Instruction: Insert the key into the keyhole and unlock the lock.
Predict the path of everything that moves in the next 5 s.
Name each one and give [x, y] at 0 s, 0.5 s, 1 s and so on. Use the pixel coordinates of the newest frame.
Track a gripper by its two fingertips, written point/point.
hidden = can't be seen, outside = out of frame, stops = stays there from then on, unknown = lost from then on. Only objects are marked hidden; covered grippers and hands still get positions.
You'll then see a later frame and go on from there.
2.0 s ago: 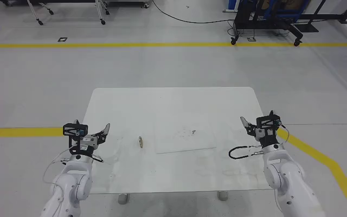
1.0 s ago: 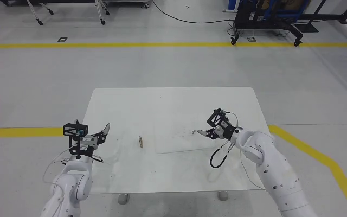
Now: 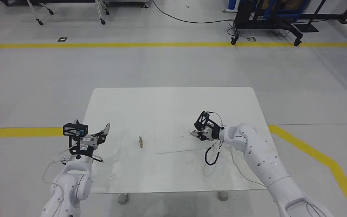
small silver key: [194, 132] [194, 133] [194, 131] [194, 130] [194, 129] [194, 129] [194, 129] [195, 129] [202, 124] [204, 123] [192, 122]
robot's left gripper: [77, 121]/[112, 125] [77, 121]/[112, 125] [77, 121]/[112, 125] [77, 121]/[112, 125] [105, 108]/[138, 124] [154, 109]/[173, 132] [162, 111]/[175, 134] [164, 114]/[177, 136] [164, 113]/[178, 135] [126, 90]/[153, 107] [100, 92]/[135, 100]
robot's right gripper: [190, 134]/[196, 125] [193, 131]/[193, 130] [194, 127]/[194, 127] [194, 127]/[194, 126] [194, 127]/[194, 126] [194, 127]/[194, 126] [194, 127]/[194, 126] [194, 127]/[194, 126] [203, 121]/[203, 120] [205, 121]/[205, 121] [193, 119]/[193, 119]

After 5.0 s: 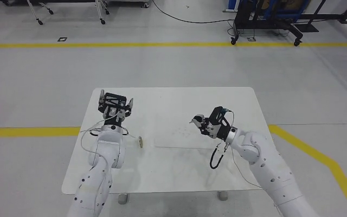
small silver key: [192, 122] [178, 113] [175, 110] [169, 110] [164, 111] [160, 113] [157, 111] [159, 117] [160, 121] [160, 121] [171, 115]
robot's left gripper: [100, 92]/[135, 100] [97, 96]/[128, 98] [125, 107]/[144, 108] [152, 116]/[157, 114] [158, 113]/[160, 112] [159, 112]/[159, 112] [156, 110]/[156, 110] [158, 116]/[158, 116] [161, 119]/[161, 119] [160, 119]/[161, 119] [136, 117]/[151, 122]
robot's right gripper: [193, 119]/[193, 119] [179, 109]/[179, 109] [178, 106]/[178, 106] [174, 103]/[174, 103] [167, 107]/[167, 107] [163, 109]/[163, 109] [164, 110]/[163, 110] [165, 119]/[165, 119] [163, 121]/[163, 121] [163, 122]/[163, 122] [172, 116]/[172, 116]

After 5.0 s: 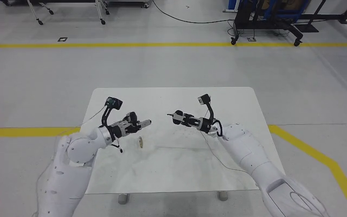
small silver key: [171, 115] [171, 115] [171, 115] [171, 115] [171, 115] [171, 115] [171, 113] [172, 104] [174, 100] [162, 107] [161, 103]
brass padlock: [141, 142] [141, 142] [141, 142] [141, 142] [142, 137] [142, 132] [145, 130] [153, 130] [151, 110] [152, 108] [154, 109]
robot's left gripper: [136, 117]/[151, 122] [122, 133]/[147, 146] [131, 138]/[149, 146] [139, 138]/[145, 141] [141, 139]/[142, 139] [140, 133]/[140, 133] [143, 127]/[143, 128] [155, 127]/[155, 126] [148, 106]/[148, 105] [152, 107]/[151, 107] [156, 110]/[156, 109]
robot's right gripper: [172, 116]/[172, 116] [172, 116]/[172, 116] [172, 116]/[172, 116] [172, 116]/[172, 116] [172, 116]/[172, 116] [172, 116]/[172, 116] [172, 116]/[172, 116] [175, 103]/[175, 103] [176, 101]/[176, 101] [162, 108]/[162, 108] [161, 106]/[160, 106]

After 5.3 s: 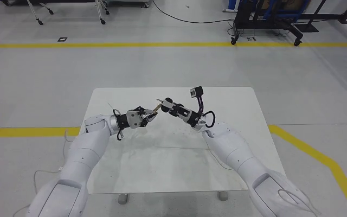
small silver key: [160, 100] [167, 96] [169, 95] [167, 98] [165, 100] [168, 96] [173, 91] [172, 93] [171, 94] [170, 101] [170, 103]
brass padlock: [156, 110] [152, 111] [154, 118] [157, 123] [157, 126] [155, 122] [157, 111] [158, 104] [159, 97] stops
robot's left gripper: [158, 112]/[157, 111] [159, 110]/[159, 110] [159, 123]/[159, 123] [158, 125]/[158, 125] [157, 126]/[157, 127] [157, 121]/[157, 121] [160, 107]/[160, 106] [160, 100]/[160, 100] [160, 94]/[160, 94] stops
robot's right gripper: [162, 102]/[162, 102] [170, 96]/[170, 96] [171, 96]/[171, 96] [169, 99]/[169, 99] [165, 103]/[165, 103] [170, 98]/[170, 98] [175, 92]/[175, 92] [176, 92]/[176, 92] [172, 96]/[172, 96] [171, 102]/[171, 102] [171, 103]/[171, 104]

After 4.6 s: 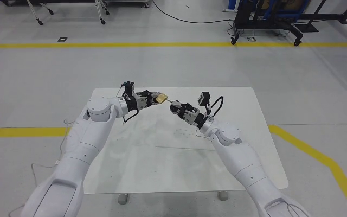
small silver key: [170, 101] [170, 103] [168, 104] [169, 103] [169, 102] [168, 103] [166, 104] [164, 106] [166, 103] [170, 100] [169, 98]
brass padlock: [160, 98] [160, 99] [160, 100] [160, 98] [159, 98] [159, 98] [159, 99] [159, 100] [157, 95] [154, 91] [156, 91]
robot's left gripper: [161, 95]/[161, 94] [161, 96]/[161, 96] [162, 97]/[162, 96] [161, 94]/[161, 94] [160, 95]/[161, 95] [160, 95]/[161, 94] [162, 96]/[162, 96] [161, 95]/[161, 95] [158, 91]/[158, 91] [156, 86]/[156, 86] [158, 86]/[158, 86]
robot's right gripper: [171, 102]/[171, 103] [171, 103]/[171, 104] [170, 104]/[170, 104] [171, 102]/[171, 103] [171, 102]/[171, 102] [170, 102]/[170, 102] [169, 102]/[169, 102] [165, 105]/[165, 105] [171, 101]/[171, 101] [172, 99]/[172, 100] [172, 97]/[172, 97]

